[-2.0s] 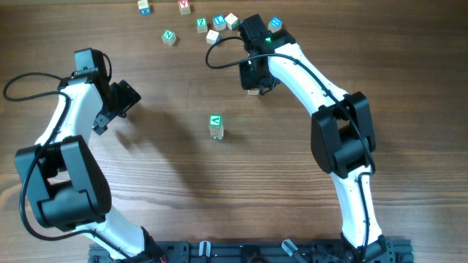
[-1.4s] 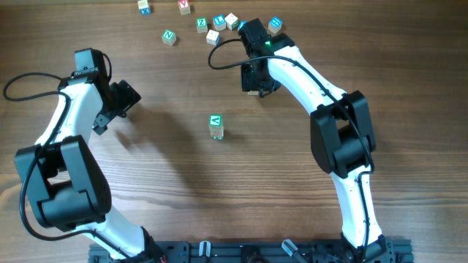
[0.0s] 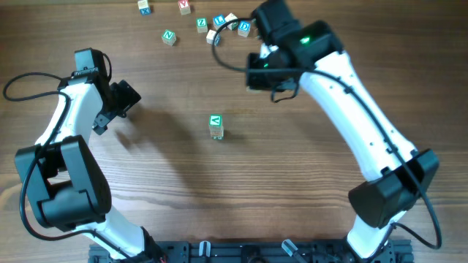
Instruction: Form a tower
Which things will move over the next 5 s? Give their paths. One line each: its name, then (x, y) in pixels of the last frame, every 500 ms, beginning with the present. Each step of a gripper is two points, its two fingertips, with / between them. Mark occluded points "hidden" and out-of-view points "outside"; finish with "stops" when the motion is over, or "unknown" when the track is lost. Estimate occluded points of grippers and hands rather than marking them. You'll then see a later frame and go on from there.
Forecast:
red letter I block: (254, 85) hidden hidden hidden (215, 119) hidden hidden hidden (216, 116) stops
robot's right gripper: (250, 82)/(260, 83) (211, 106)/(220, 107) (215, 106)/(225, 106) (214, 113)/(223, 114) (211, 115)/(221, 116) (203, 115)/(228, 117) (222, 86)/(234, 89) (224, 102)/(226, 102) (275, 70)/(275, 70) (234, 99)/(234, 99) (224, 106)/(224, 106)

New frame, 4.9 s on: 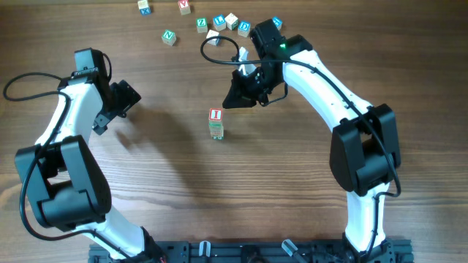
robot's right gripper: (224, 106)/(225, 106) (225, 108)/(225, 108) (222, 111)/(222, 111) (221, 110)/(221, 110) (216, 104)/(216, 104) (213, 105)/(213, 105) (213, 106)/(213, 106) (211, 108)/(211, 108) (225, 95)/(226, 95) (265, 66)/(295, 76) (264, 51)/(293, 61)

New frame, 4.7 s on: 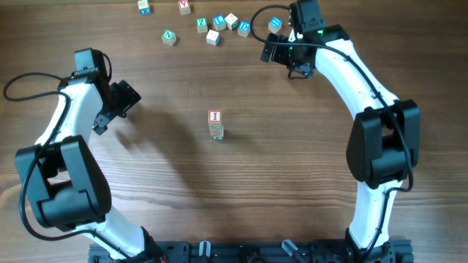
robot's left gripper: (107, 124)/(133, 102) (107, 124)/(133, 102) (98, 113)/(124, 89) (57, 95)/(88, 64) (36, 134)/(72, 102) (65, 153)/(99, 129) (61, 130)/(109, 139) (86, 130)/(126, 136) (118, 145)/(146, 135) stops

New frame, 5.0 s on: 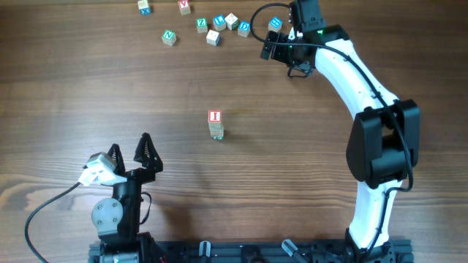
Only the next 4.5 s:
robot's right gripper: (264, 51)/(294, 61) outside/(350, 8) (343, 101)/(393, 95) (314, 129)/(356, 113) (316, 143)/(355, 130) stops

